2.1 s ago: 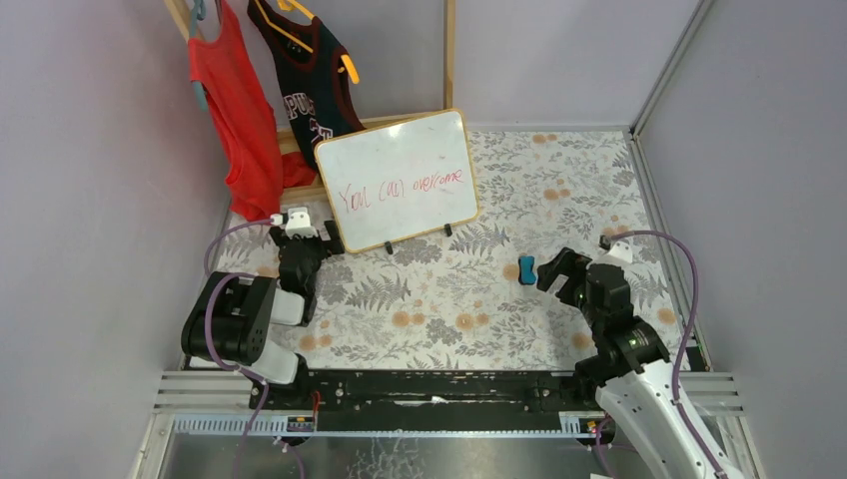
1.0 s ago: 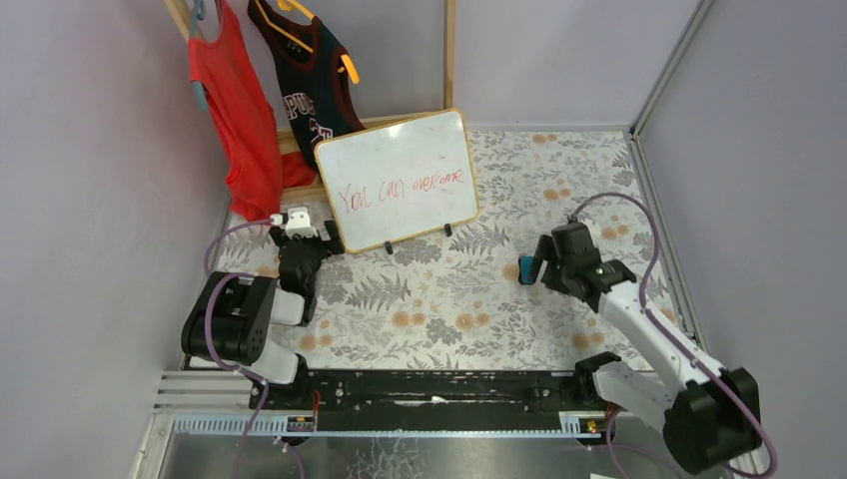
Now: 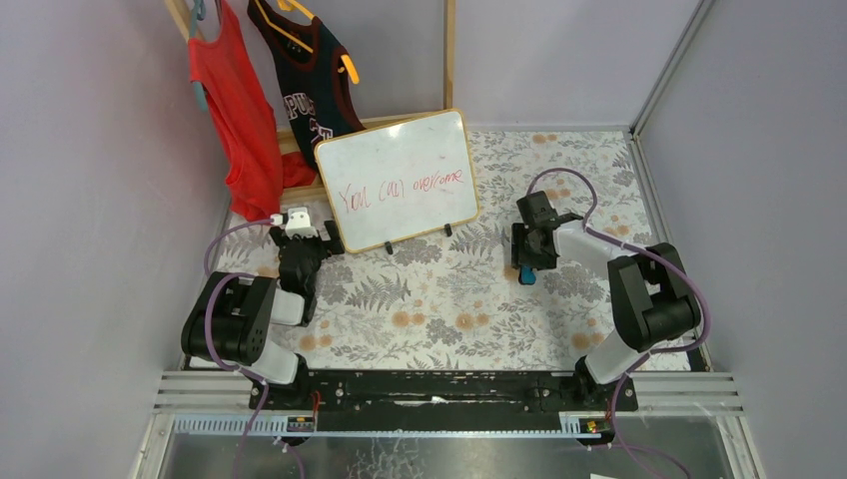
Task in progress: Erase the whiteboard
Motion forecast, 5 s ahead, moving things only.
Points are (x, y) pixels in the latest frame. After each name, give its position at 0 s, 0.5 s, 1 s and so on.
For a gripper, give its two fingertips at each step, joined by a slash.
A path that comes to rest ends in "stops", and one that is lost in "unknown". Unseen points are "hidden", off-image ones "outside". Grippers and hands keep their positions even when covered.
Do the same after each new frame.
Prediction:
blue eraser: (527, 270) (527, 270) (527, 271) (528, 274) (527, 277) (517, 292) (516, 290) stops
robot's left gripper: (299, 231)/(335, 227) (299, 231)/(335, 227) (299, 231)/(335, 227) (299, 231)/(335, 227) (299, 231)/(335, 227) (308, 209)/(322, 208) (292, 195)/(303, 196) (307, 195)/(318, 198) (307, 180)/(317, 183) (314, 165)/(323, 168) (327, 158)/(334, 161)
robot's right gripper: (516, 267)/(537, 269) (517, 267)/(535, 268) (522, 265)/(533, 266) (523, 269)/(532, 270) (526, 270)/(534, 271) (513, 286)/(520, 286) (512, 283)/(519, 284) stops

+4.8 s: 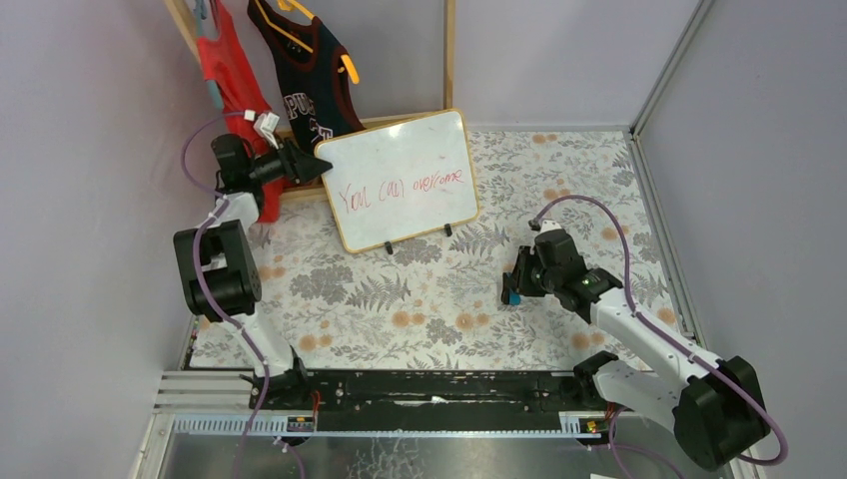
blue eraser: (511, 290) (511, 290) (510, 290) (510, 290) (508, 288) (507, 281) (504, 274) (495, 246) (478, 210) (464, 182) (464, 178)
robot's right gripper: (506, 284)/(513, 285) (505, 284)/(512, 285) (505, 285)/(512, 285) (505, 285)/(512, 286) (503, 283)/(510, 284) (502, 277)/(508, 277) (501, 273)/(507, 274) (492, 243)/(499, 243) (474, 205)/(480, 204) (460, 175)/(466, 174) (459, 171)/(465, 170)

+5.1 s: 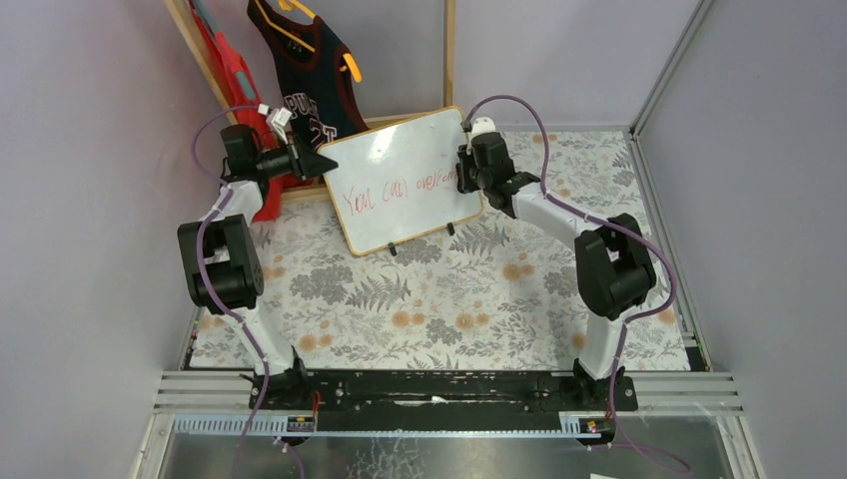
blue eraser: (464, 177) (469, 175) (461, 169) (452, 171) (460, 179) (449, 184) (430, 190) (447, 183) (468, 176) (472, 171) (453, 172)
robot's right gripper: (461, 173)/(468, 172) (466, 170)/(472, 169) (452, 163)/(459, 162) (446, 167)/(452, 166) (461, 176)/(468, 175) (444, 181)/(451, 180) (427, 188)/(433, 186) (452, 177)/(457, 176) (464, 173)/(470, 172) (479, 168)/(485, 167) (456, 169)/(462, 168)

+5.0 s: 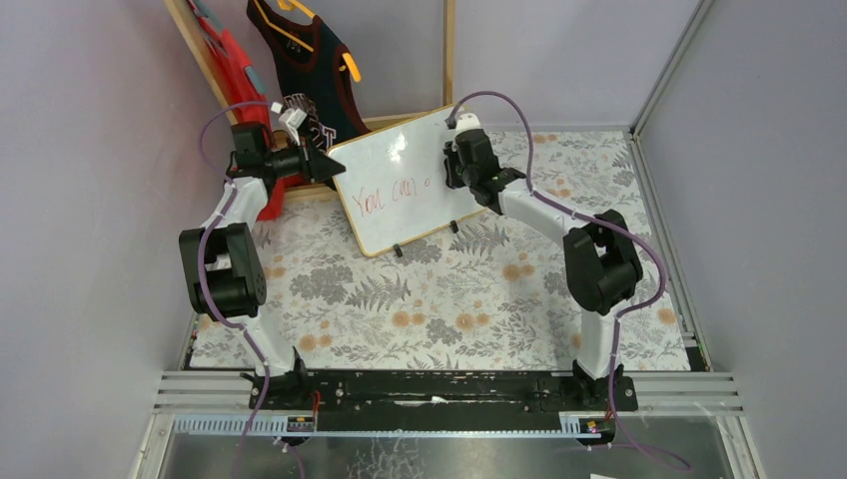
blue eraser: (451, 172) (425, 177) (441, 175) (449, 177) (423, 191) (441, 186) (438, 185) (395, 191) (406, 191) (438, 180) (413, 189)
robot's right gripper: (448, 169)/(454, 168) (414, 175)/(420, 174) (443, 173)/(449, 171) (449, 173)/(455, 172) (411, 195)/(417, 193) (454, 179)/(460, 178) (431, 181)/(437, 180) (386, 187)/(392, 185) (401, 187)/(407, 185) (438, 176)/(444, 175) (402, 191)/(408, 189)

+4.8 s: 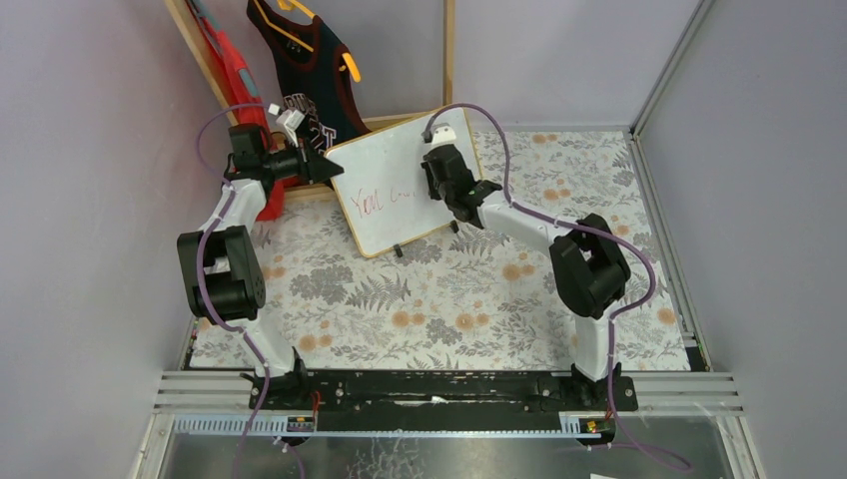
blue eraser: (433, 183) (389, 196) (393, 201) (415, 199) (417, 200) (377, 213) (403, 196) (401, 192) (357, 217) (355, 218) (381, 194)
robot's right gripper: (430, 181)/(436, 179) (386, 193)/(391, 192) (387, 194)/(393, 192) (431, 194)/(437, 193) (417, 196)/(423, 194) (375, 209)/(381, 207) (401, 196)/(407, 195) (407, 189)/(412, 187) (346, 219)/(351, 216) (352, 216)/(357, 213) (382, 189)/(387, 187)

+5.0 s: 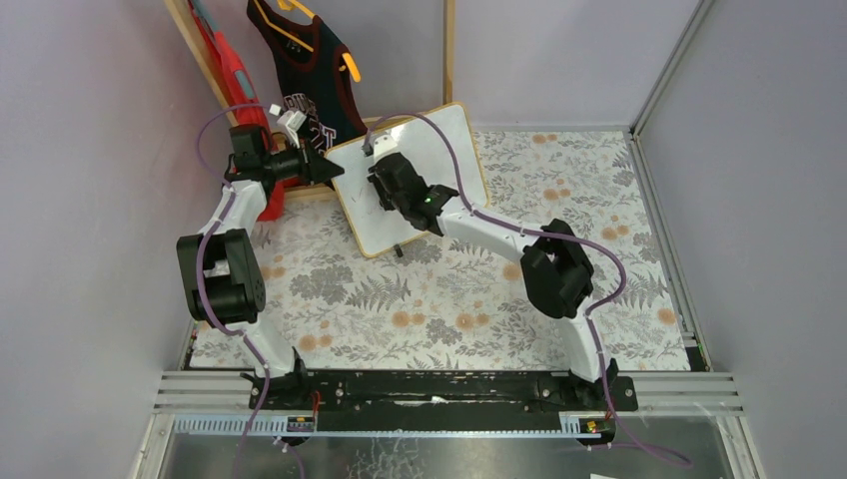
blue eraser: (381, 193) (364, 202) (353, 208) (360, 204) (378, 192) (354, 207) (379, 204) (402, 201) (394, 207) (372, 222) (389, 207)
robot's right gripper: (382, 189)/(387, 187) (374, 189)/(379, 187) (353, 201)/(358, 198) (369, 195)/(374, 192) (402, 177)/(407, 175) (352, 201)/(357, 199) (355, 204)/(360, 202) (408, 195)/(413, 194) (377, 204)/(382, 202) (359, 224)/(364, 222) (400, 197)/(405, 195)

